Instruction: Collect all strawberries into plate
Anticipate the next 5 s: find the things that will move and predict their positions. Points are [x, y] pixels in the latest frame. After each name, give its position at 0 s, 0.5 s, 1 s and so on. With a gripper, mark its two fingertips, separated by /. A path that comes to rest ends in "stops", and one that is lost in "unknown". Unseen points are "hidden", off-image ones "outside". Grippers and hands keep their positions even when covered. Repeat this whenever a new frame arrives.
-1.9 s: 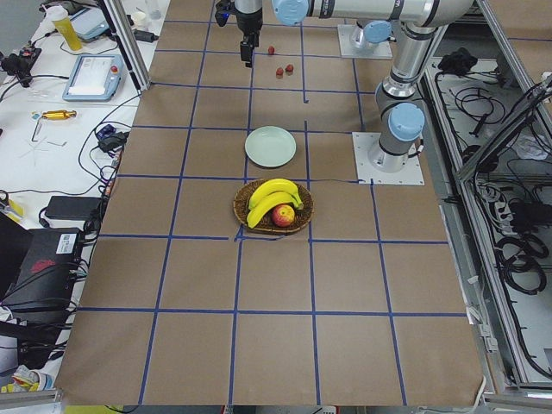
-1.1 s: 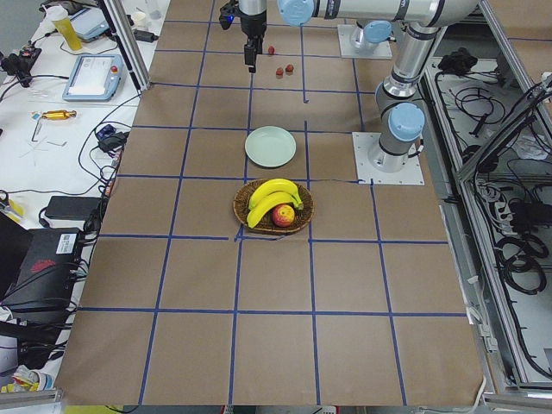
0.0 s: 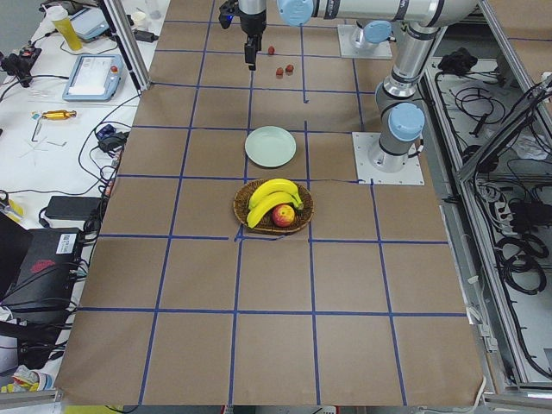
robot's right gripper: outside outside [266, 19]/[265, 8] [273, 47]/[271, 36] [271, 51]/[270, 40] [271, 53]/[270, 41] [271, 54]/[271, 46] [270, 55]/[269, 49] [265, 51]/[265, 47] [258, 56]/[259, 52] [269, 83]/[270, 78]

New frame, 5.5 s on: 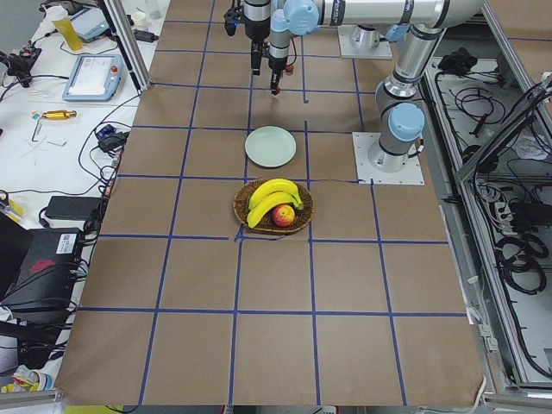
red strawberry: hidden hidden [279, 72] [279, 72] [279, 72] [279, 72] [278, 74] [276, 86] [273, 98] stops
robot's right gripper: [274, 94]/[275, 89] [272, 90]/[275, 76] [276, 74]/[276, 60] [278, 77]/[278, 64] [281, 80]/[281, 69] [281, 79]/[281, 72] [278, 76]/[278, 72] [273, 83]/[274, 79] [272, 102]/[273, 98] [272, 108]/[273, 101] [269, 86]/[271, 72]

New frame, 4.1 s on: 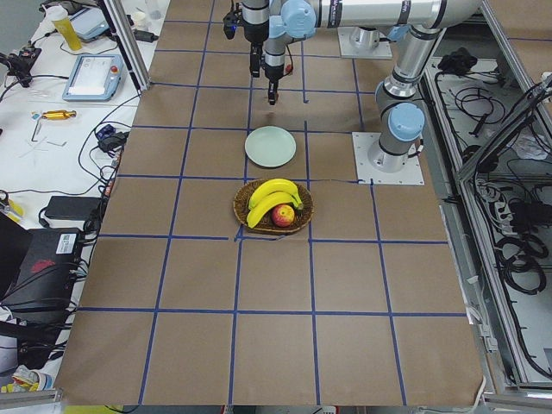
red strawberry: [289, 68] [289, 68] [289, 68] [289, 68] [289, 68] [289, 68] [282, 67] [277, 67] [275, 82] [274, 97] [273, 107]
robot's right gripper: [273, 106]/[274, 102] [271, 107]/[273, 97] [269, 76]/[272, 63] [284, 68]/[285, 54] [291, 73]/[291, 61] [293, 74]/[293, 64] [291, 72]/[291, 67] [279, 72]/[280, 68] [279, 93]/[280, 89] [276, 109]/[277, 105] [275, 102]/[278, 93]

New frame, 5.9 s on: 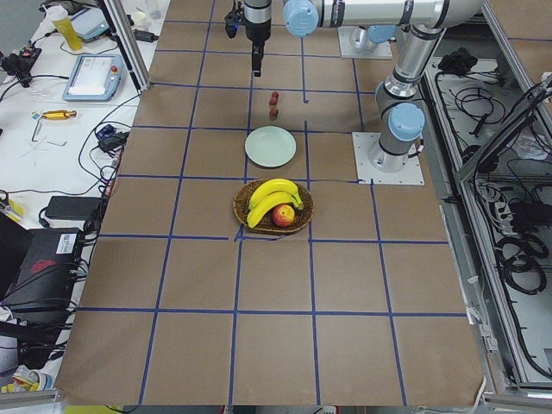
robot's left gripper: [258, 77]/[260, 59] [258, 78]/[260, 60] [257, 77]/[259, 59] [251, 76]/[253, 58] [255, 84]/[258, 67] [261, 107]/[263, 91] [267, 119]/[268, 104] [269, 122]/[269, 114] [274, 120]/[275, 114] [278, 120]/[278, 114] [271, 116]/[272, 111]
robot's right gripper: [262, 18]/[264, 6] outside outside stops

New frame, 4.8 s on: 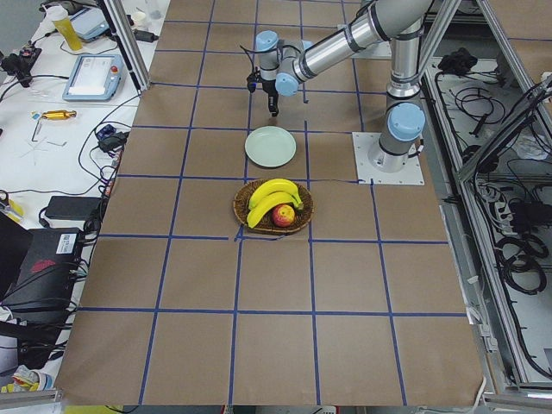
red strawberry: hidden hidden hidden hidden [273, 102] [273, 102] [273, 102] [273, 102] [272, 105] [271, 114] [271, 124]
red strawberry: [274, 110] [281, 130] [288, 148] stops
robot's left gripper: [275, 118]/[276, 113] [270, 126]/[270, 121] [274, 139]/[275, 131] [265, 117]/[266, 103] [269, 107]/[266, 94] [276, 107]/[263, 97] [281, 106]/[266, 99] [281, 105]/[265, 97] [280, 106]/[269, 101] [274, 106]/[269, 103] [271, 125]/[265, 123]

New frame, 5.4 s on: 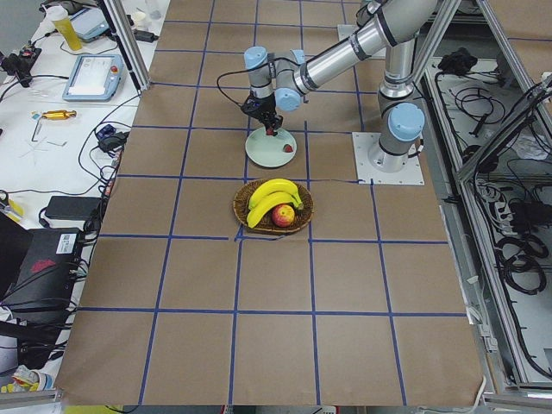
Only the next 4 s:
red strawberry: hidden hidden [274, 96] [274, 96] [272, 99] [268, 106] [263, 114] [262, 131] [262, 150]
robot's left gripper: [275, 136]/[269, 134] [277, 127]/[263, 119] [274, 100]/[260, 89] [283, 100]/[271, 90] [282, 103]/[273, 95] [273, 98]/[269, 94] [268, 118]/[264, 113] [269, 142]/[265, 137] [270, 144]/[263, 132]

